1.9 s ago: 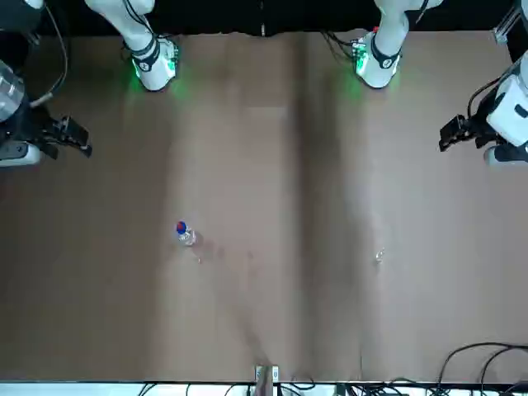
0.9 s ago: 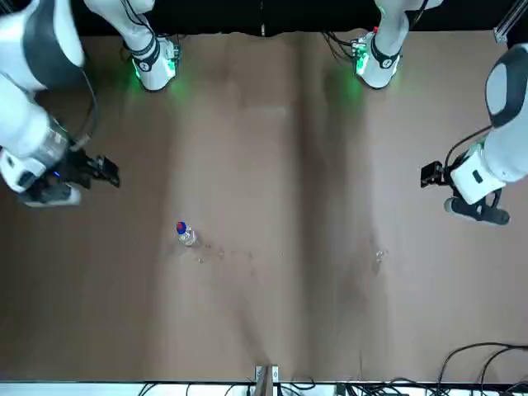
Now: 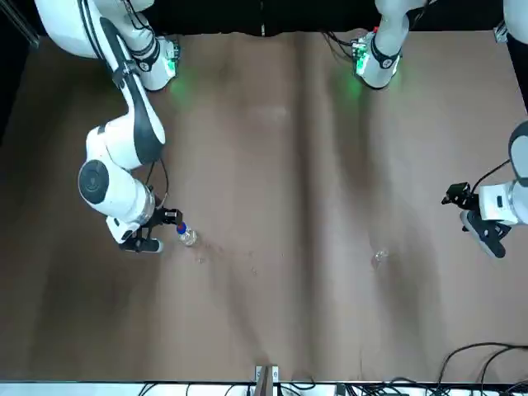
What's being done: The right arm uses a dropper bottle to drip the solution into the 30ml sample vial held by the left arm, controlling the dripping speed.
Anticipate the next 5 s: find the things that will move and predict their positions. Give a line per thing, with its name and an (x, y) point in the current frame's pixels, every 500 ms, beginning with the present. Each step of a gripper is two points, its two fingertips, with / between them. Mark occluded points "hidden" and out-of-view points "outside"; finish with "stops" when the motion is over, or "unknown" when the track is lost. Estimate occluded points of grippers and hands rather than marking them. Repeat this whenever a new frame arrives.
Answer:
right gripper: (442, 204)/(449, 198) (432, 211)/(441, 233) (419, 219)/(427, 253) (400, 227)/(404, 262) (395, 232)/(397, 267) (392, 235)/(395, 270) (389, 238)/(393, 273) (385, 241)/(388, 272) (381, 244)/(384, 271) (377, 247)/(380, 270) (375, 253)/(378, 267)

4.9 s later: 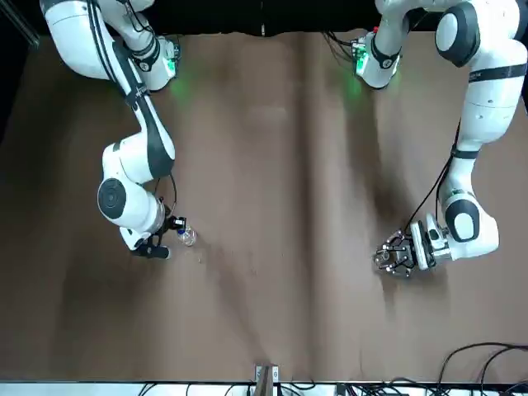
red-bulb dropper: (184, 232) (184, 232) (184, 232) (184, 231) (183, 228) (181, 226) (179, 223) (177, 221) (176, 218) (180, 215) (195, 210)
clear glass sample vial: (380, 258) (380, 259) (377, 261) (355, 255) (321, 243) (302, 236) (286, 229) (269, 222) (261, 217) (254, 211) (251, 208)
left gripper: (183, 229)/(184, 222) (183, 229)/(184, 222) (182, 229)/(183, 223) (182, 229)/(183, 222) (179, 226)/(181, 219) (178, 224)/(179, 217) (176, 222)/(178, 215) (174, 220)/(176, 213) (173, 217)/(175, 209) (176, 212)/(179, 205) (191, 207)/(193, 200)
right gripper: (375, 252)/(379, 267) (374, 255)/(377, 266) (372, 256)/(373, 266) (349, 249)/(349, 262) (316, 237)/(316, 250) (298, 230)/(297, 243) (281, 224)/(281, 238) (265, 218)/(265, 232) (257, 213)/(257, 227) (251, 207)/(251, 221) (249, 205)/(249, 219)

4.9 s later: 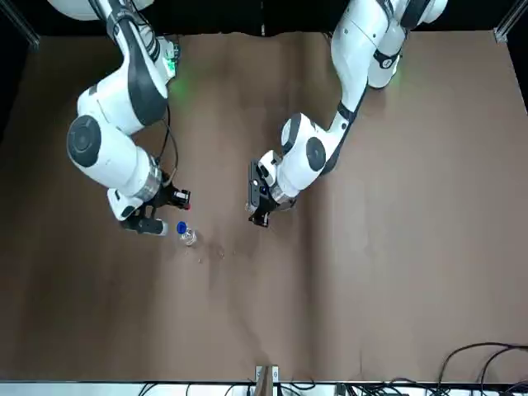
red-bulb dropper: (191, 211) (206, 207) (222, 204) (236, 201) (240, 204) stops
left gripper: (186, 208)/(189, 201) (203, 204)/(205, 197) (219, 200)/(221, 194) (233, 198)/(235, 192) (238, 201)/(239, 194) (239, 202)/(241, 195) (240, 202)/(242, 196) (241, 202)/(242, 196) (239, 204)/(241, 197) stops

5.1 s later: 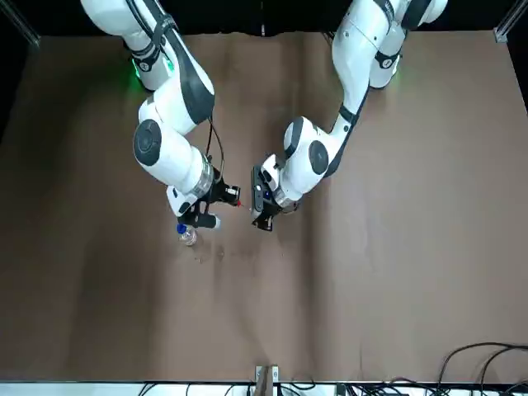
red-bulb dropper: (243, 207) (241, 207) (241, 207) (231, 207) (197, 216) (176, 221) (169, 222) (171, 224) (173, 225) (176, 227) (178, 227)
clear glass sample vial: (255, 212) (255, 212) (257, 216) (271, 231) (301, 246) (330, 257) (355, 263) (366, 267) stops
left gripper: (238, 205)/(240, 199) (234, 207)/(238, 200) (235, 206)/(237, 200) (225, 206)/(227, 199) (191, 214)/(193, 208) (169, 219)/(171, 213) (163, 219)/(165, 213) (165, 223)/(167, 216) (167, 225)/(170, 218) (171, 226)/(173, 219) (173, 226)/(176, 219)
right gripper: (252, 209)/(252, 223) (252, 209)/(252, 223) (254, 212)/(255, 226) (268, 227)/(269, 241) (298, 242)/(298, 256) (326, 253)/(326, 266) (350, 258)/(351, 270) (361, 261)/(362, 274) stops

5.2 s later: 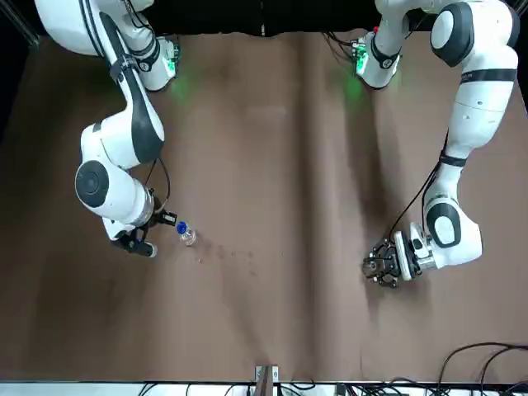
left gripper: (174, 225)/(177, 219) (174, 226)/(177, 220) (175, 228)/(177, 221) (174, 228)/(177, 222) (174, 229)/(177, 222) (174, 229)/(177, 222) (175, 228)/(177, 221) (176, 229)/(179, 223) (179, 231)/(182, 223) (175, 232)/(177, 222) (119, 201)/(120, 190)
right gripper: (364, 261)/(367, 276) (375, 253)/(381, 277) (387, 245)/(394, 278) (398, 238)/(411, 266) (393, 218)/(401, 221) (393, 180)/(396, 183) (407, 176)/(412, 181) (411, 170)/(416, 176) (420, 156)/(424, 164) (428, 151)/(431, 159) (440, 149)/(442, 156)

